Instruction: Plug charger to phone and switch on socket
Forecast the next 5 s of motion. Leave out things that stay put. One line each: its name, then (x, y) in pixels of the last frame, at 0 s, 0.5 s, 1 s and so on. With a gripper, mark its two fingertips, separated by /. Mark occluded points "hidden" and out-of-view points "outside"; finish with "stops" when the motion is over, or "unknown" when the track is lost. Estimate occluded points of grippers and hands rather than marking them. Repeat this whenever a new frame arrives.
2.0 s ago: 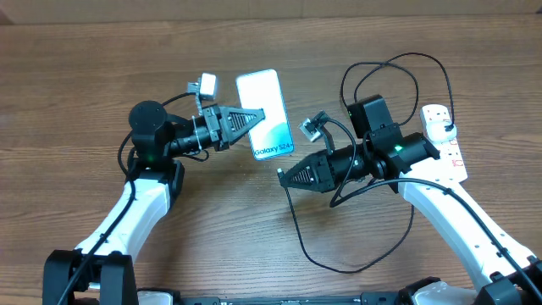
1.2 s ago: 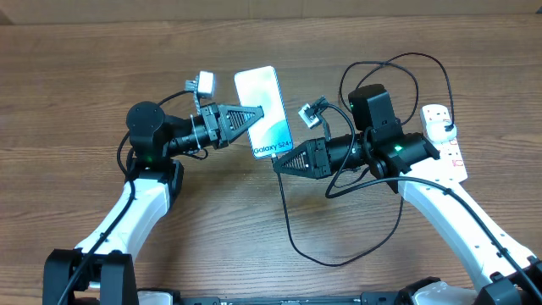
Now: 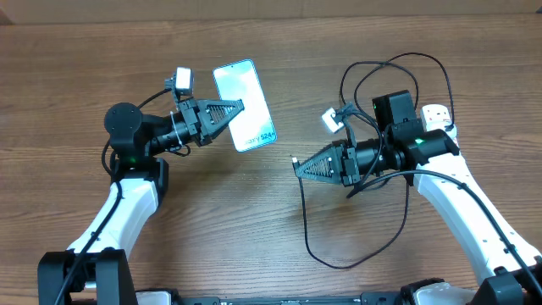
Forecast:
Galaxy smartphone: (245, 105) (262, 108) (261, 105) (261, 104) (261, 104) (260, 103) (259, 103) (259, 109) (262, 120) (260, 125) (264, 128)
black charging cable plug: (296, 167) (283, 160) (281, 156) (277, 157) (276, 155) (276, 154) (275, 153) (274, 156) (274, 165) (275, 168) (278, 171)
robot's left gripper: (246, 109)/(246, 109) (261, 109)/(261, 109) (260, 107)/(260, 107) (260, 107)/(260, 107) (260, 108)/(261, 108) (260, 107)/(260, 107) (259, 106)/(259, 106) (265, 115)/(265, 114) (261, 126)/(261, 126) stops
robot's right gripper: (297, 173)/(297, 173) (285, 166)/(285, 165) (283, 163)/(283, 163) (278, 162)/(278, 162) (278, 161)/(278, 161) (278, 160)/(278, 160) (276, 155)/(276, 155) (276, 158)/(280, 158) (293, 164)/(308, 163) (289, 188)/(312, 180) (279, 183)/(295, 177)

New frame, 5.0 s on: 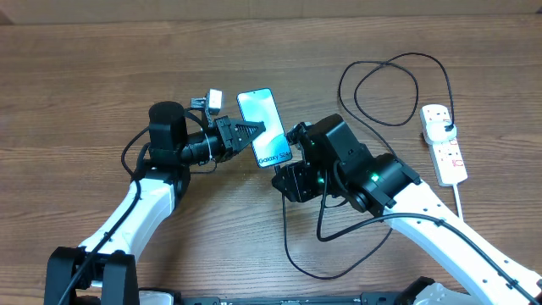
Galaxy smartphone: (264, 128) (265, 127) (263, 121) (262, 116) (267, 122) (271, 130) (273, 160) (252, 174) stops
black charging cable plug: (278, 171) (278, 171) (275, 166) (276, 161) (281, 167) (285, 174) (279, 202) (256, 212) stops
robot's left gripper: (262, 129)/(262, 129) (262, 130)/(262, 129) (263, 125)/(263, 125) (264, 126)/(265, 126) (272, 135)/(272, 135) (272, 141)/(273, 141) (270, 171)/(270, 170) (248, 179)/(248, 179) (249, 177)/(249, 177) (249, 178)/(250, 178) (244, 180)/(249, 178)
robot's right gripper: (278, 183)/(295, 177) (282, 181)/(286, 180) (278, 174)/(279, 174) (279, 167)/(279, 167) (282, 169)/(286, 167) (282, 178)/(301, 172) (315, 167)/(358, 161) (317, 164)/(363, 157) (320, 154)/(366, 147) stops

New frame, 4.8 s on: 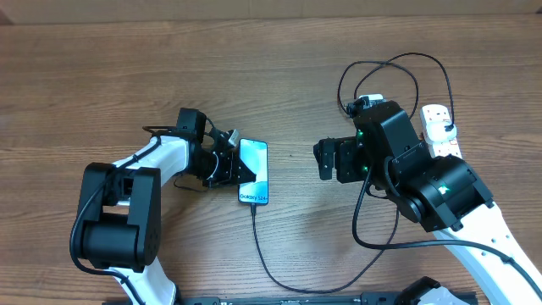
black charging cable plug: (253, 209) (255, 209) (257, 205) (258, 201) stops
robot's left gripper: (246, 179)/(249, 178) (240, 185)/(248, 183) (239, 175)/(248, 171) (237, 172)/(247, 168) (234, 166)/(243, 162) (197, 122)/(203, 119) (154, 155)/(165, 154) (100, 224)/(158, 209) (102, 227)/(159, 210) (95, 230)/(152, 209) (71, 259)/(126, 230)
robot's right gripper: (320, 152)/(366, 146) (320, 152)/(367, 146) (321, 154)/(368, 148) (321, 154)/(368, 148) (320, 156)/(366, 149) (327, 157)/(353, 153) (391, 151)/(391, 151) (474, 154)/(474, 154) (481, 159)/(481, 159) (469, 157)/(469, 157) (463, 145)/(463, 145)

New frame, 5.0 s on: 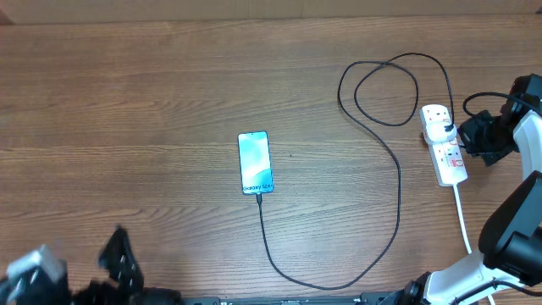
robot's left gripper: (71, 259)/(126, 230) outside outside outside outside outside outside outside outside outside outside
robot's right gripper: (463, 145)/(463, 145) (461, 141)/(461, 141) (453, 145)/(453, 145) (452, 144)/(452, 144) (453, 144)/(453, 144) (453, 142)/(453, 142) (452, 142)/(452, 142) (458, 147)/(458, 147) (527, 86)/(527, 86) outside (533, 64)/outside

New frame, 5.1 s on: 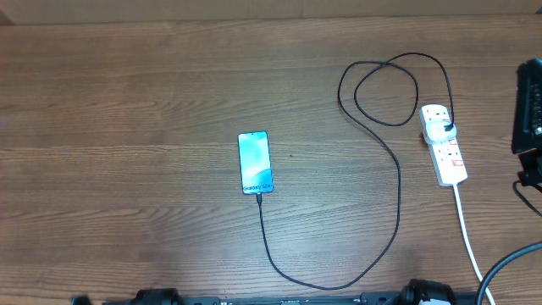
robot's left gripper: outside/(88, 300) (94, 207)/(124, 184) (120, 188)/(148, 169) (121, 191)/(153, 171) stops
robot's right gripper: (523, 66)/(536, 67) (513, 64)/(528, 66) (527, 103)/outside outside outside outside outside outside (459, 161)/(486, 161) (425, 157)/(450, 166) (414, 162)/(440, 176)

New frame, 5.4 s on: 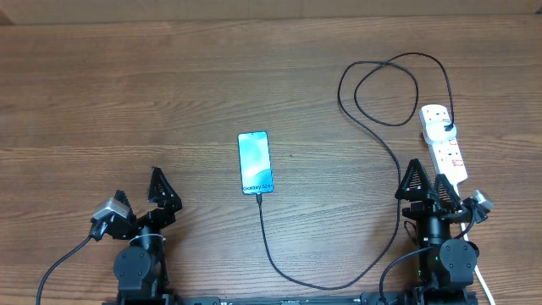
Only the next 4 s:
robot's left gripper: (120, 191)/(154, 171) (120, 191)/(154, 171) (120, 191)/(154, 171) (120, 191)/(154, 171) (121, 184)/(169, 175) (130, 180)/(178, 177) stops
robot's right gripper: (414, 162)/(440, 176) (403, 166)/(442, 173) stops

